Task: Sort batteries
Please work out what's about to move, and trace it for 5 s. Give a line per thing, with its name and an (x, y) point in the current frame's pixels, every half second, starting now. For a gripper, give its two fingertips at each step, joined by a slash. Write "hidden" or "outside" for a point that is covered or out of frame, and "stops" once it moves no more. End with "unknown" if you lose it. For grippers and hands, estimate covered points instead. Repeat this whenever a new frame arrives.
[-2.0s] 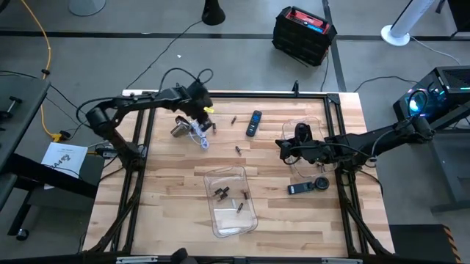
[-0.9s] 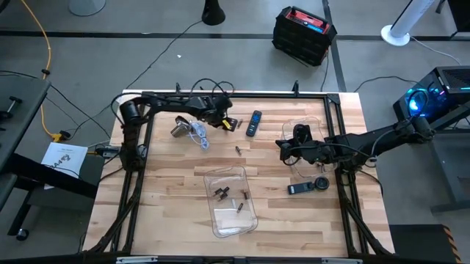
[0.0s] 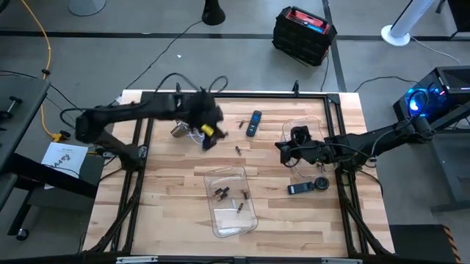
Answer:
black battery: (224, 135) (228, 201) (223, 207) (219, 211) stops
small black battery: (238, 150) (238, 150) (238, 150) (238, 150) hidden hidden hidden hidden (234, 185) stops
robot's left gripper: (223, 135)/(223, 136) (229, 189)/(227, 196) (215, 166)/(213, 177) (205, 150)/(206, 158) (203, 144)/(206, 150) (201, 138)/(205, 144) (200, 137)/(204, 143) (196, 132)/(200, 139) stops
robot's right gripper: (275, 144)/(275, 144) (271, 150)/(271, 150) (266, 150)/(266, 150) (238, 149)/(238, 149) (231, 148)/(231, 147) (235, 151)/(241, 146) (242, 150)/(242, 150) (238, 169)/(238, 168) (235, 170)/(239, 164) (238, 122)/(246, 122) (235, 127)/(243, 130)

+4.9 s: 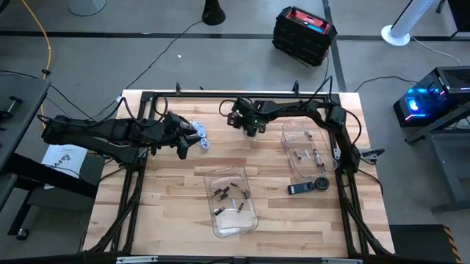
robot's left gripper: (197, 132)/(201, 137) (197, 133)/(201, 139) (198, 136)/(201, 143) (198, 135)/(201, 142) (197, 122)/(203, 127) (202, 103)/(207, 106) (201, 100)/(205, 104) (202, 98)/(206, 103) (202, 108)/(202, 108) (212, 143)/(212, 144) (228, 187)/(227, 189)
robot's right gripper: (235, 127)/(243, 129) (243, 126)/(246, 129) (244, 128)/(246, 128) (245, 127)/(245, 127) (244, 127)/(244, 127) (265, 109)/(265, 109) (267, 121)/(267, 121) (266, 123)/(266, 123) (267, 122)/(267, 122) (274, 122)/(274, 122) (275, 123)/(275, 123)

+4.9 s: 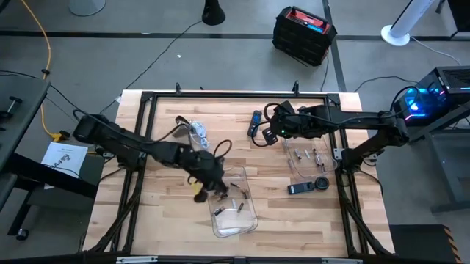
clear plastic tray: (231, 202) (231, 202) (229, 188) (227, 175) (226, 166) (227, 166) (227, 166) (225, 165) stops
black battery: (219, 211) (219, 211) (218, 195) (218, 179) (220, 170) (226, 170) (233, 171) (236, 176) (236, 182) stops
small black battery: (234, 185) (234, 185) hidden hidden hidden hidden (214, 153) (216, 151) (223, 147) stops
small black battery: (243, 193) (241, 198) (234, 180) (227, 162) (222, 151) (222, 151) (222, 152) (224, 150) (231, 148) stops
robot's left gripper: (226, 190)/(225, 191) (224, 179)/(222, 187) (228, 184)/(228, 184) (219, 160)/(219, 160) (222, 141)/(222, 141) (197, 157)/(197, 157) (191, 188)/(191, 188) (199, 171)/(199, 171) (208, 151)/(208, 151) (198, 156)/(198, 156) (181, 161)/(181, 161)
robot's right gripper: (275, 123)/(275, 123) (282, 135)/(286, 133) (279, 136)/(283, 133) (278, 136)/(282, 133) (274, 140)/(278, 137) (261, 148)/(261, 147) (256, 155)/(256, 155) (255, 167)/(255, 167) (246, 170)/(246, 170) (271, 148)/(271, 148) (277, 136)/(277, 136)

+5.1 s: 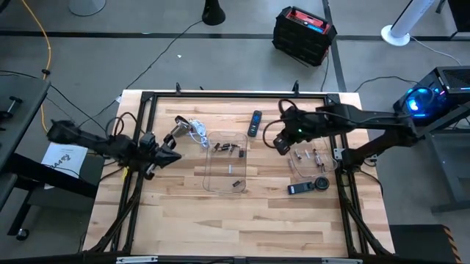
robot's right gripper: (278, 136)/(278, 136) (293, 139)/(293, 139) (305, 132)/(305, 132) (289, 141)/(289, 141) (291, 145)/(291, 145) (292, 149)/(292, 149) (299, 141)/(299, 141) stops

